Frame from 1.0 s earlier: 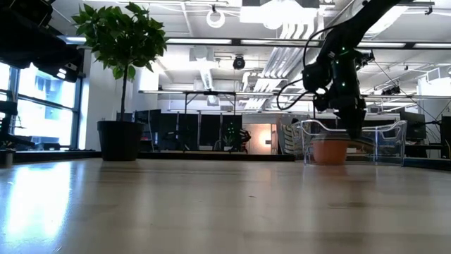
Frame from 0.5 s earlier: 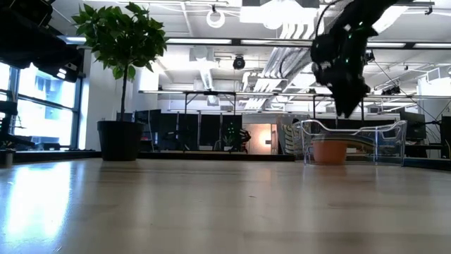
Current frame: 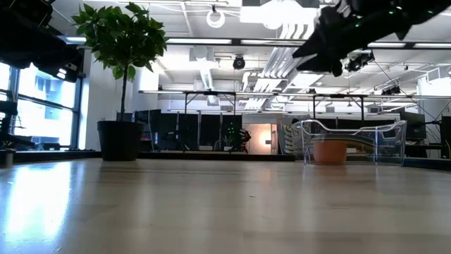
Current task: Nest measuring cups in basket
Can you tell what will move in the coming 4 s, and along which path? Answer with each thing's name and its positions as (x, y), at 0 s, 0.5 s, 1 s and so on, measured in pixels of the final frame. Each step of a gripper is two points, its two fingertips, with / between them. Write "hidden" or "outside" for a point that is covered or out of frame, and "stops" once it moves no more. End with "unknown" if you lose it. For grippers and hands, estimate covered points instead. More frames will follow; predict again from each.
robot's right gripper: (292, 60)/(296, 71) (318, 54)/(318, 66) (335, 57)/(334, 68) (339, 86)/(339, 94) (340, 82)/(338, 93) stops

